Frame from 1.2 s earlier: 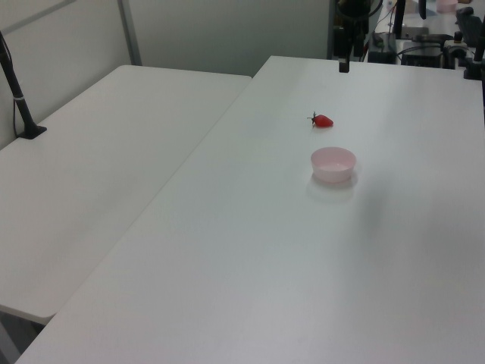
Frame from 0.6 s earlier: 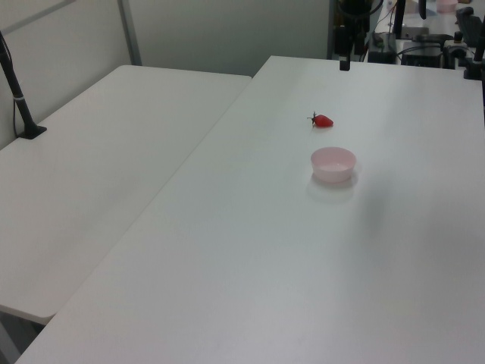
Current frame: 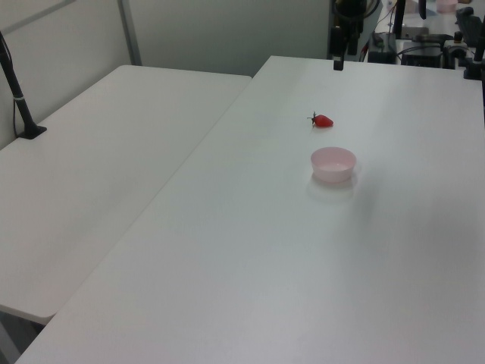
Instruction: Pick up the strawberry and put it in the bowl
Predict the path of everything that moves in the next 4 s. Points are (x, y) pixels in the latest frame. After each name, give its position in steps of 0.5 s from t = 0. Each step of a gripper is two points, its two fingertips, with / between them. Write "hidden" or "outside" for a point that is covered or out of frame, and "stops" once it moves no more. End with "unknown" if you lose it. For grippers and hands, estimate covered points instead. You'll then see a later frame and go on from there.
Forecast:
red strawberry: (322, 121) (322, 121) (322, 121) (322, 122) (324, 114) (332, 139) (334, 157) (336, 171) (336, 171)
gripper: (351, 55)/(339, 70) (338, 77)/(331, 91) (328, 103)/(320, 117) (322, 119)/(317, 128) (322, 109)/(319, 116) (328, 140)/(326, 148) (334, 158)/(333, 167) (335, 148)/(334, 166) (346, 95)/(340, 112)

